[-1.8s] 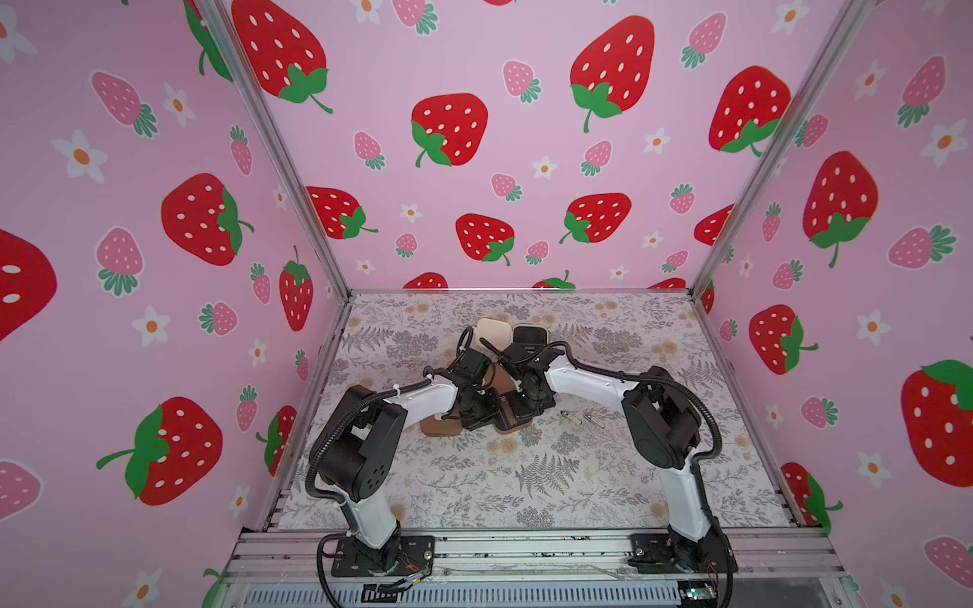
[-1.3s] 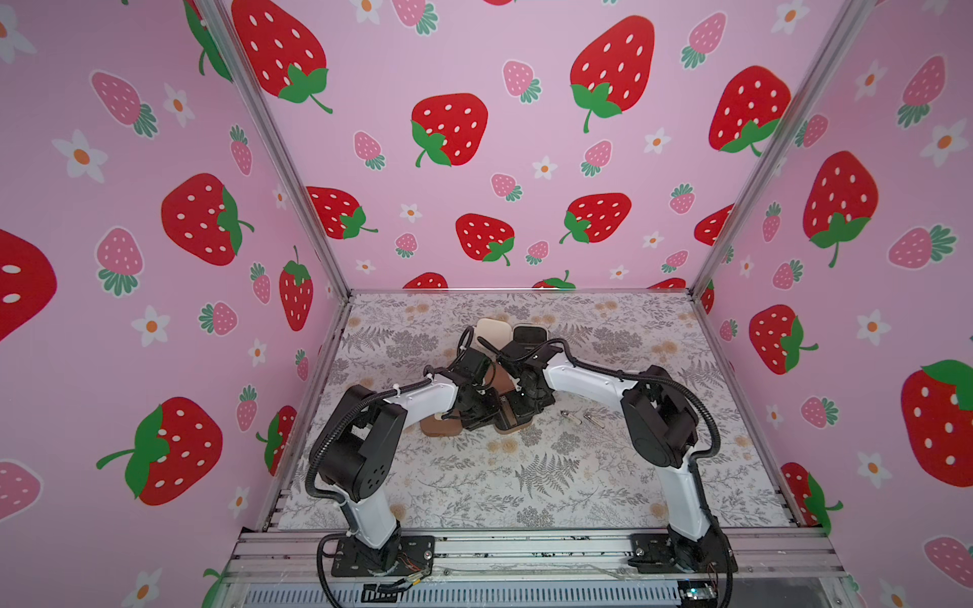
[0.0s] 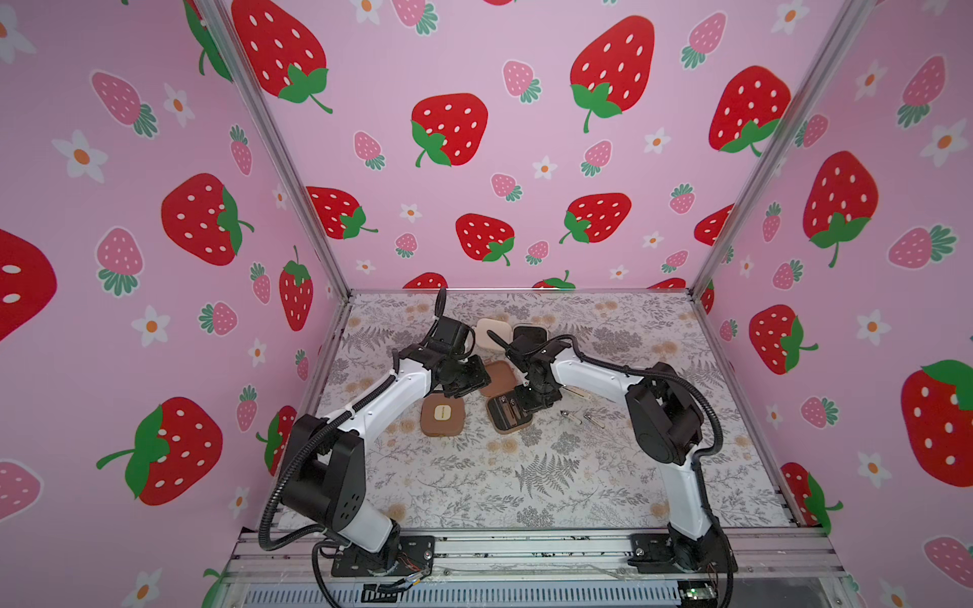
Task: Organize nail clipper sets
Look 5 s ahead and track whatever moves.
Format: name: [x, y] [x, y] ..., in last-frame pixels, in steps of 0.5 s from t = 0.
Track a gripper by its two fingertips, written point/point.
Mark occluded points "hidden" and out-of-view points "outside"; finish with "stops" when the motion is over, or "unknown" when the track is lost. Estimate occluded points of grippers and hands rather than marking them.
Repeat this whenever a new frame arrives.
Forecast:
robot's left gripper: [477, 387]/[491, 381] [462, 394]/[478, 386] [466, 402]/[485, 393] [470, 401]/[485, 390] [467, 389]/[482, 379] [475, 395]/[489, 386] [500, 394]/[517, 389] [506, 405]/[523, 400] [494, 399]/[514, 397] [488, 397]/[508, 395] [479, 401]/[501, 399]
robot's right gripper: [529, 409]/[535, 407] [532, 407]/[533, 407] [539, 386]/[539, 386] [527, 399]/[527, 399] [526, 396]/[526, 396] [524, 396]/[528, 390] [535, 377]/[552, 370] [526, 405]/[539, 405] [527, 418]/[538, 418] [519, 407]/[529, 407] [519, 407]/[531, 407]

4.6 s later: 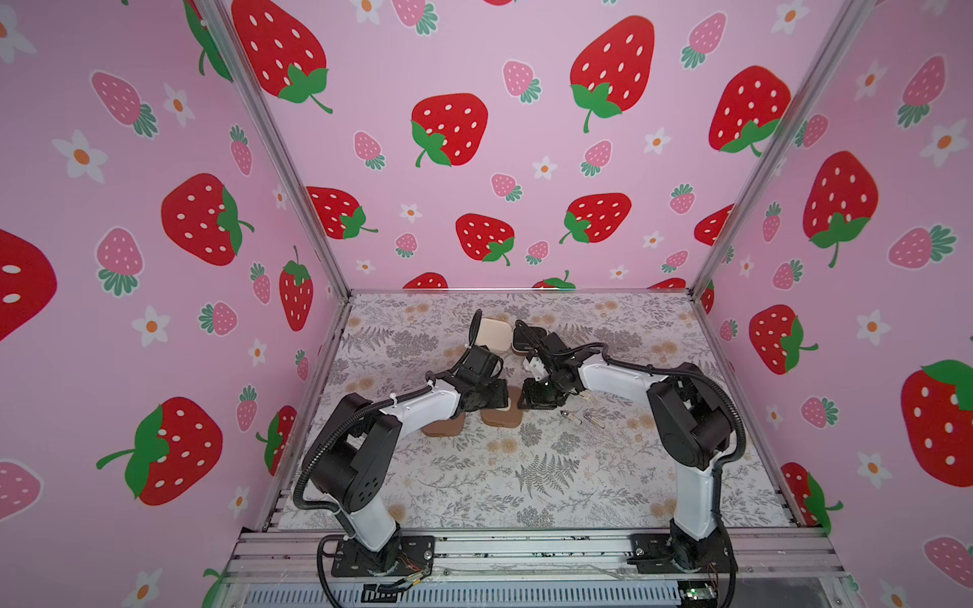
brown manicure case: [503, 406] [503, 406] [503, 406] [503, 406] [502, 406] [498, 405] [491, 403] [479, 401] stops
robot's left gripper: [486, 397]/[507, 395] [482, 400]/[503, 398] [484, 399]/[505, 397] [485, 399]/[505, 397] [484, 401]/[504, 398] [481, 400]/[501, 397] [475, 398]/[495, 396] [462, 395]/[483, 392] [450, 379]/[474, 375] [459, 383]/[482, 377] [460, 389]/[483, 382]
robot's right gripper: [519, 406]/[529, 407] [520, 406]/[533, 406] [523, 400]/[533, 399] [519, 410]/[525, 410] [516, 412]/[524, 413] [510, 412]/[519, 414] [503, 409]/[512, 412] [491, 404]/[500, 406] [496, 386]/[510, 387] [548, 323]/[564, 322] [547, 336]/[560, 336]

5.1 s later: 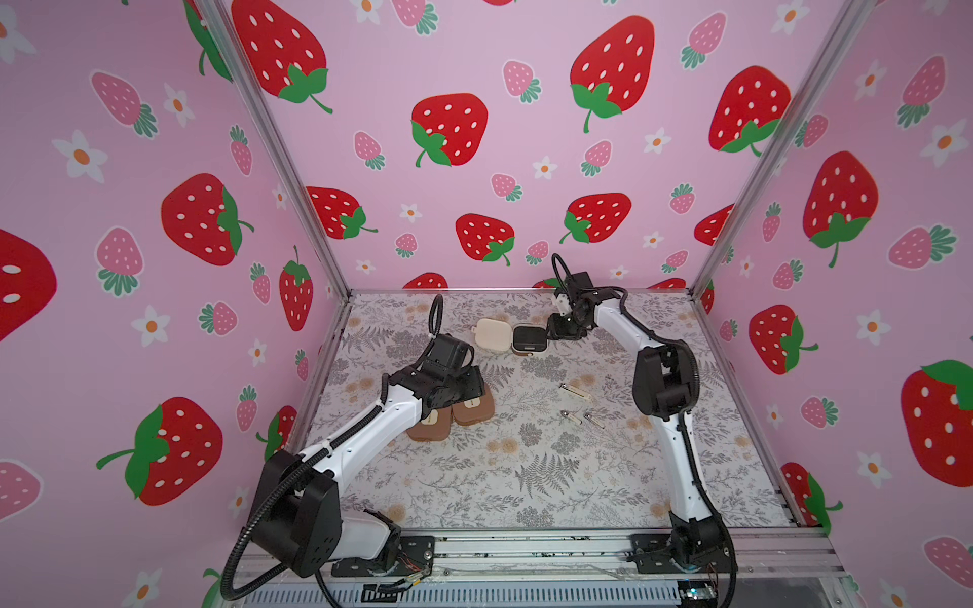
cream manicure case: [511, 337] [512, 339] [514, 346] [505, 377] [514, 397] stops
robot's left gripper: [460, 389]/[483, 382] [461, 389]/[484, 383] [461, 391]/[483, 384] [456, 395]/[479, 388] [454, 399]/[477, 393] [457, 405]/[480, 399] [465, 414]/[487, 408] [476, 424]/[497, 418] stops
robot's right gripper: [546, 336]/[558, 336] [545, 337]/[551, 338] [547, 344]/[548, 344] [545, 386]/[546, 386] [554, 416]/[555, 417] [545, 419]/[557, 425] [545, 387]/[567, 386] [575, 403]/[592, 391] [573, 396]/[587, 384] [574, 392]/[581, 387] [573, 392]/[576, 389]

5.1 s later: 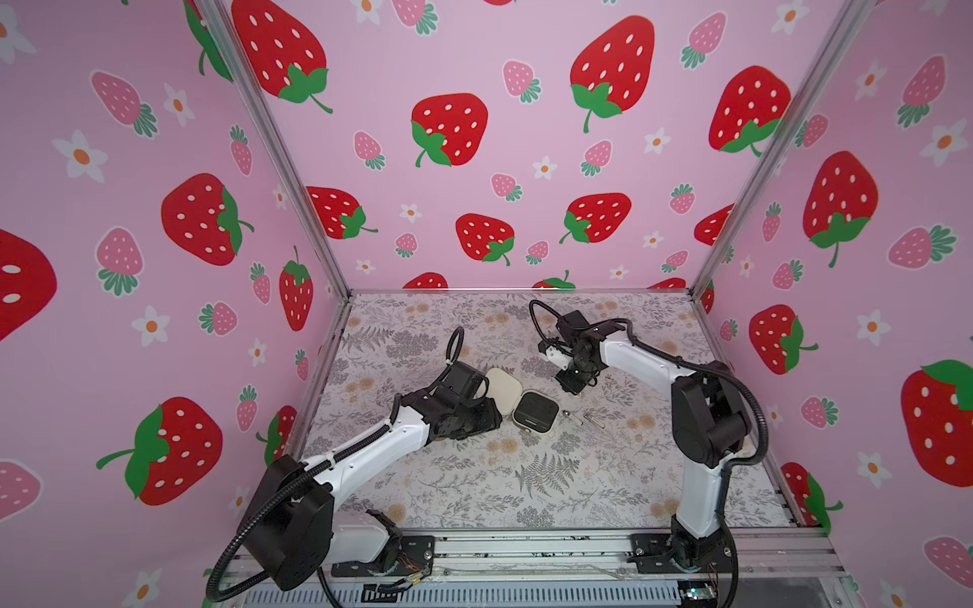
slim metal manicure tool: [569, 389] [540, 404] [538, 409] [536, 411] [536, 412] [537, 412] [532, 413] [526, 415] stops
robot's right gripper: [565, 389]/[568, 385] [537, 401]/[539, 397] [537, 410]/[539, 406] [535, 416]/[537, 412] [539, 415]/[542, 410] [539, 417]/[541, 412] [536, 421]/[539, 417] [526, 420]/[530, 414] [523, 419]/[531, 409] [515, 411]/[520, 406] [514, 412]/[517, 410]

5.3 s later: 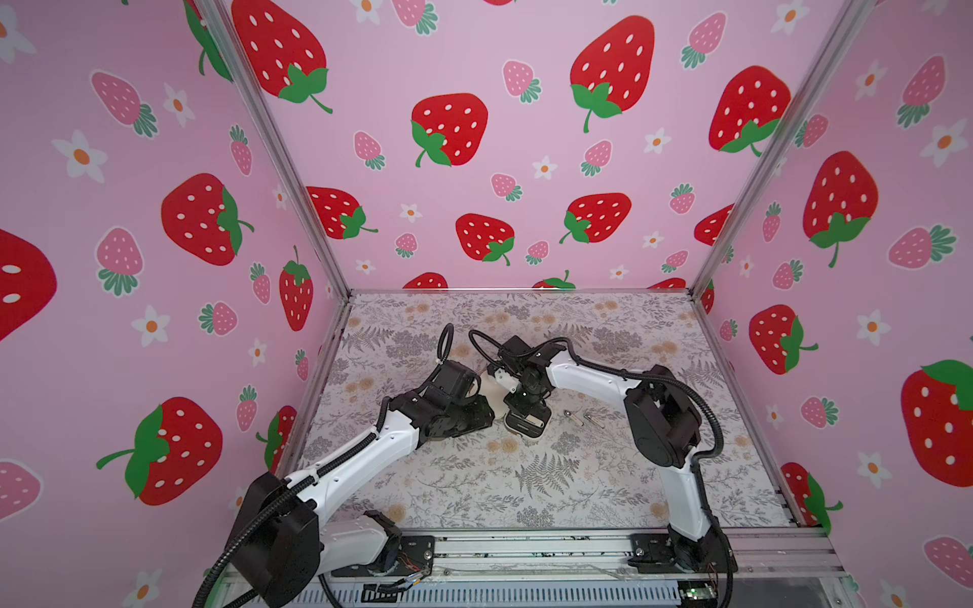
robot's left gripper: [475, 421]/[494, 415] [496, 432]/[509, 426] [497, 441]/[507, 436] [503, 430]/[513, 425] [493, 423]/[497, 421] [506, 413]/[506, 413] [515, 414]/[515, 414] stops
robot's right gripper: [515, 413]/[517, 410] [528, 389]/[536, 383] [548, 396]/[555, 392] [549, 403]/[555, 399] [550, 409]/[556, 405] [557, 390]/[564, 387] [566, 412]/[577, 406] [567, 417]/[579, 410] [568, 421]/[575, 416] [568, 420]/[571, 418] [563, 416]/[566, 415]

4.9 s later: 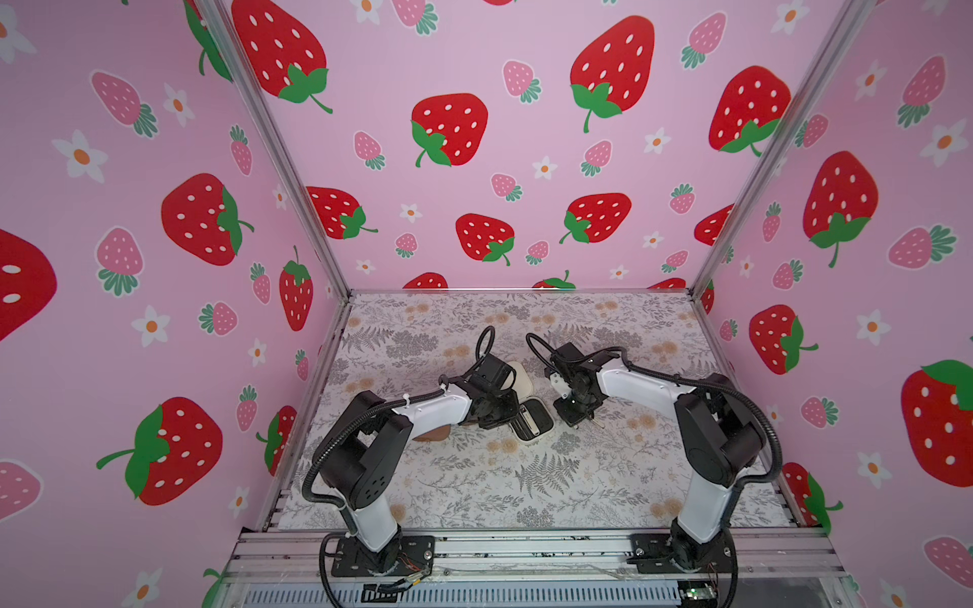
robot's right gripper: [567, 419]/[569, 418] [545, 415]/[547, 413] [534, 415]/[536, 414] [533, 415]/[536, 414] [535, 415]/[538, 414] [536, 416]/[539, 415] [534, 417]/[539, 415] [532, 416]/[538, 413] [531, 408]/[534, 407] [532, 414]/[532, 414] [542, 404]/[543, 404]

